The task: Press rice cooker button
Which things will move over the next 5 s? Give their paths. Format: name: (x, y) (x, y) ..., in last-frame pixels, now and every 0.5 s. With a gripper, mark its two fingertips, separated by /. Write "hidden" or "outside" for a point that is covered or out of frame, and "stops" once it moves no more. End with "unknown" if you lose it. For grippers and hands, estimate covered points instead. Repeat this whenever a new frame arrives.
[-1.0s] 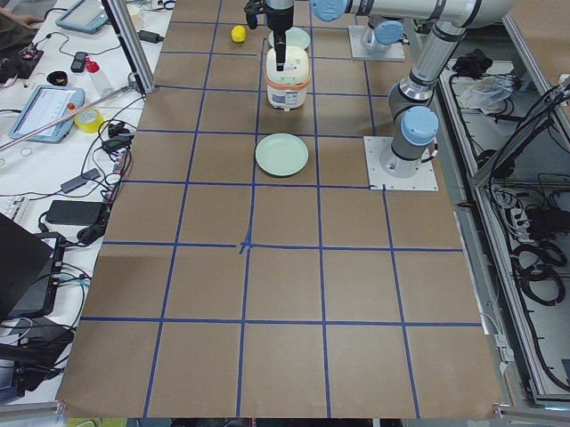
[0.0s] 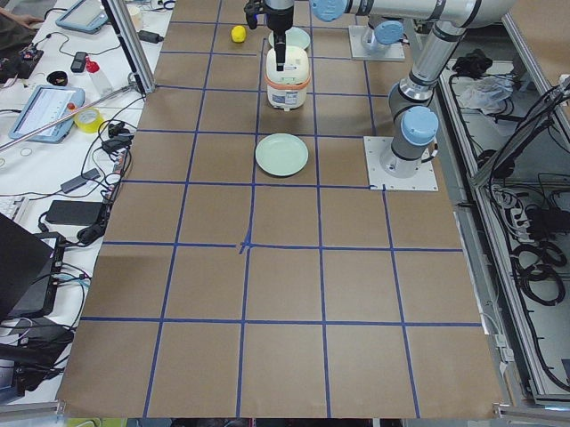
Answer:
right gripper: outside outside outside outside (289, 20)/(289, 18) (289, 28)/(289, 26) (290, 42)/(290, 40) (289, 46)/(289, 45) (287, 47)/(287, 45) (285, 44)/(285, 43) outside

